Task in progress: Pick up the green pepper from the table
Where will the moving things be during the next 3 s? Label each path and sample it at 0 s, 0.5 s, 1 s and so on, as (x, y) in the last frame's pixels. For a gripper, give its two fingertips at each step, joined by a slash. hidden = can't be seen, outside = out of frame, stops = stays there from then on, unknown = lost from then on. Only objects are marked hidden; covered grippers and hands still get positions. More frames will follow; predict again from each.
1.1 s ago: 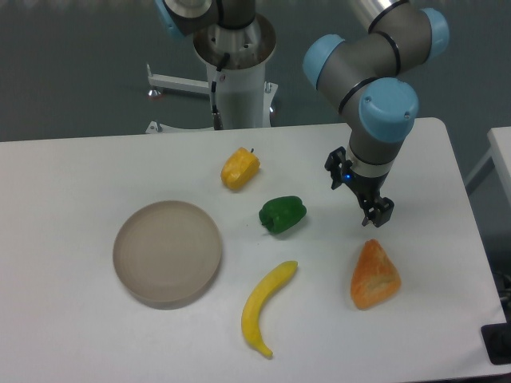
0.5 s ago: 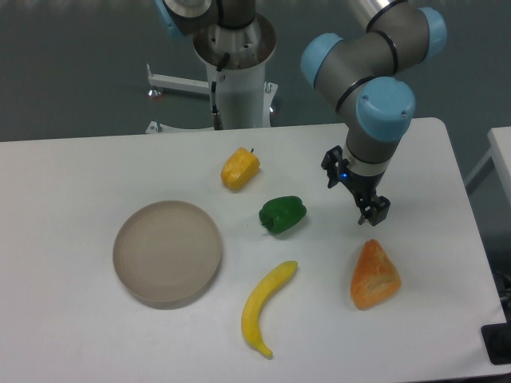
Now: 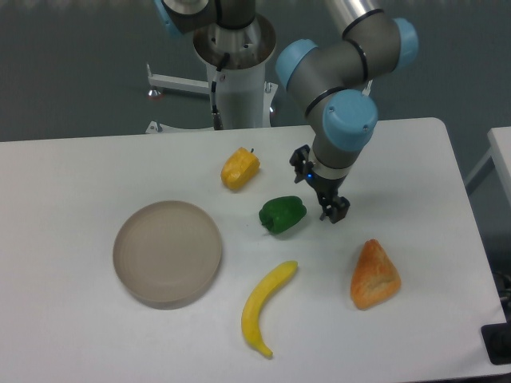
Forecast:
green pepper: (283, 215) (281, 215) (282, 213) (285, 211) (288, 208) (304, 210) (331, 216)
gripper: (321, 216)/(298, 182) (298, 212)/(276, 179) (289, 231)/(267, 200) (295, 228)/(274, 199) (284, 217)/(278, 209) (317, 204)/(313, 199) (342, 217)/(338, 212)

